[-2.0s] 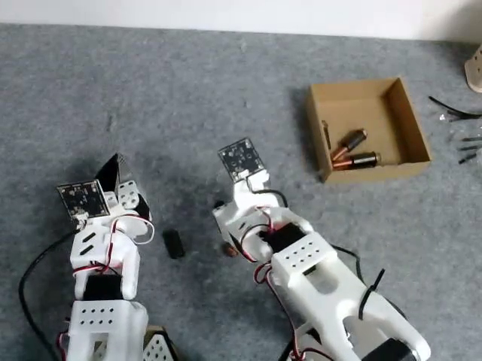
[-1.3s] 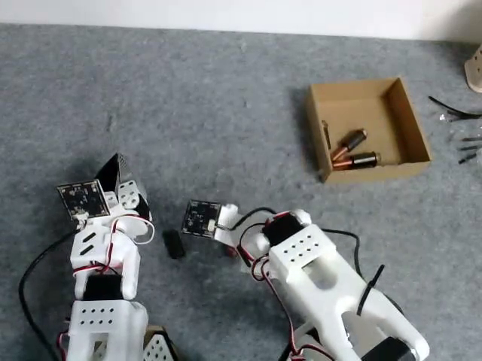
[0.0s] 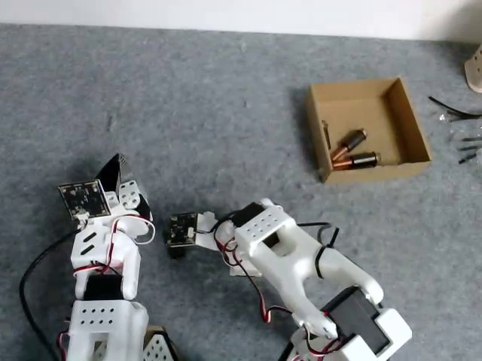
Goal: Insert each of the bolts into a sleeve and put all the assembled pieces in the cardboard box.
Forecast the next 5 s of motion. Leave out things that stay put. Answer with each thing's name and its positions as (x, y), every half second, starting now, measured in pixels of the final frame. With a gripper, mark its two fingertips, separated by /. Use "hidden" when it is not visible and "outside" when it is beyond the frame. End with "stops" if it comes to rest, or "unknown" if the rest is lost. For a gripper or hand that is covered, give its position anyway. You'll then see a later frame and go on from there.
left gripper: (118, 153)/(123, 156) (118, 153)/(123, 156) (118, 153)/(123, 156) (118, 153)/(123, 156) (119, 153)/(124, 156) (119, 153)/(125, 156) (120, 153)/(125, 156) (120, 153)/(125, 156) (112, 154)/(117, 156) (103, 155)/(109, 157) (95, 156)/(100, 157)
right gripper: (248, 253)/(247, 237) (247, 250)/(246, 241) (246, 246)/(246, 237) (241, 242)/(240, 233) (235, 236)/(234, 226) (230, 229)/(229, 220) (226, 223)/(225, 214) (222, 217)/(225, 209) (212, 198)/(219, 193) (202, 189)/(213, 183) (192, 193)/(206, 185)

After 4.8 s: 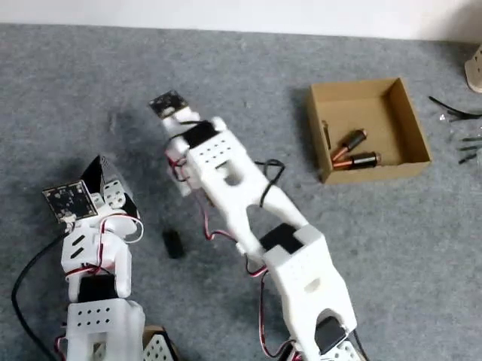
black sleeve: (174, 244) (172, 244) (171, 244) (169, 244) (195, 223) (221, 202) (242, 186) hidden hidden hidden hidden
left gripper: (99, 156)/(104, 157) (89, 157)/(95, 158) (80, 158)/(85, 159) (70, 159)/(76, 159) (79, 157)/(87, 158) (88, 155)/(99, 157) (101, 157)/(115, 159) (132, 168)/(152, 170) (162, 180)/(189, 182) (183, 185)/(212, 186) (189, 181)/(212, 180)
right gripper: (197, 185)/(210, 178) (185, 204)/(199, 196) (173, 223)/(188, 215) (161, 242)/(177, 234) (187, 220)/(202, 214) (213, 199)/(228, 194) (239, 184)/(253, 182) (263, 201)/(277, 198) (287, 217)/(300, 214) (301, 226)/(315, 224) (301, 226)/(314, 224)

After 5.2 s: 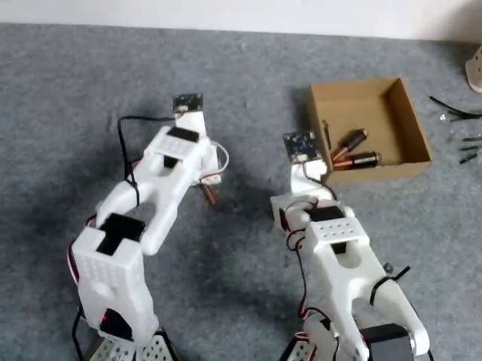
copper bolt: (203, 183) (200, 183) (187, 180) (175, 173) (178, 163) (197, 161) (215, 168) (223, 174) (226, 176) (226, 180) (221, 185)
black sleeve: hidden hidden hidden hidden (263, 195) (248, 200) (243, 202) (245, 203) (246, 203) (248, 203) (251, 203)
left gripper: (191, 180)/(211, 178) (197, 178)/(205, 178) (182, 178)/(191, 178) (171, 173)/(181, 172) (174, 163)/(185, 162) (192, 160)/(205, 160) (210, 166)/(223, 166) (218, 171)/(230, 170) (221, 174)/(232, 173) (221, 178)/(232, 178) (217, 185)/(228, 184)
right gripper: (300, 226)/(314, 224) (300, 226)/(314, 224) (296, 219)/(310, 216) (281, 203)/(295, 198) (256, 187)/(270, 180) (240, 193)/(253, 185) (233, 196)/(246, 187) (235, 196)/(247, 187) (236, 197)/(247, 188) (238, 197)/(249, 189) (241, 198)/(254, 189)

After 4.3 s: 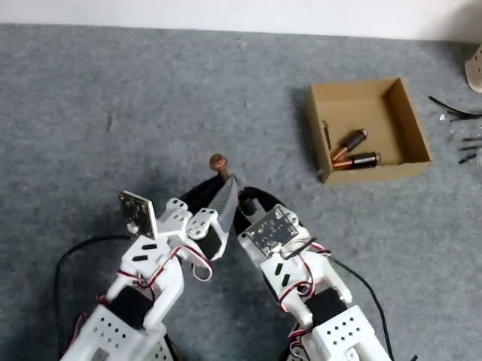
copper bolt: (227, 178) (223, 183) (218, 189) (214, 194) (211, 204) (210, 214) (217, 193) (231, 141) (253, 141) (255, 143) (254, 147)
black sleeve: (246, 203) (250, 203) (253, 204) (257, 204) (265, 201) (270, 199) (270, 199) (269, 199) (269, 195) (268, 186) (266, 183)
left gripper: (222, 176)/(233, 175) (219, 182)/(229, 182) (215, 189)/(225, 188) (212, 195)/(221, 195) (207, 203)/(216, 203) (206, 210)/(215, 210) (213, 188)/(222, 189) (227, 138)/(237, 139) (248, 139)/(260, 140) (249, 140)/(261, 141) (249, 144)/(261, 145)
right gripper: (236, 197)/(248, 189) (240, 198)/(252, 189) (244, 198)/(256, 190) (247, 199)/(261, 190) (255, 196)/(269, 187) (261, 193)/(275, 185) (261, 193)/(274, 185) (259, 194)/(273, 186) (260, 189)/(273, 181) (259, 180)/(272, 172) (257, 177)/(270, 168)

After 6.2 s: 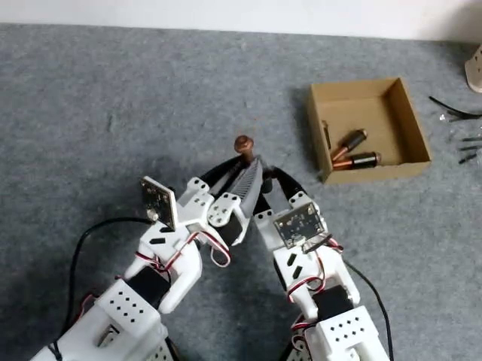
copper bolt: (250, 159) (250, 156) (255, 155) (258, 178) (270, 183) (278, 178) (294, 174) (305, 180) hidden hidden (361, 142)
black sleeve: (265, 181) (260, 183) (262, 184) (262, 185) (270, 183) (278, 178) (294, 175) (305, 180) hidden hidden hidden
left gripper: (245, 156)/(258, 157) (245, 153)/(257, 155) (250, 153)/(262, 154) (250, 168)/(267, 171) (249, 164)/(288, 187) (239, 164)/(282, 182) (183, 160)/(208, 165) (164, 176)/(171, 179) (164, 186)/(170, 188) (164, 186)/(170, 188) (163, 190)/(169, 192)
right gripper: (257, 175)/(270, 168) (252, 177)/(264, 168) (254, 178)/(267, 169) (255, 178)/(269, 171) (260, 176)/(276, 168) (268, 171)/(284, 164) (283, 168)/(301, 163) (307, 169)/(325, 166) (364, 147)/(380, 147) (365, 148)/(386, 150) (356, 158)/(382, 160)

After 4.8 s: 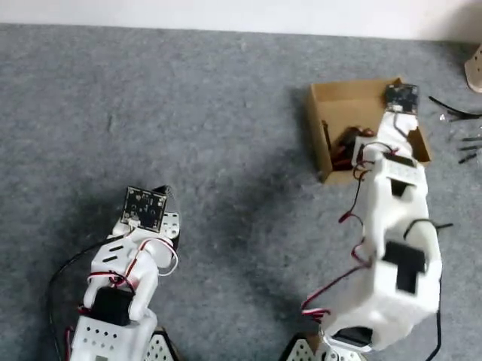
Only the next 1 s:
copper bolt: (367, 143) (353, 140) (339, 138)
left gripper: (164, 186)/(170, 188) (162, 196)/(168, 199) (160, 207)/(166, 209)
right gripper: (365, 148)/(389, 151) (343, 173)/(370, 174) (320, 198)/(351, 197)

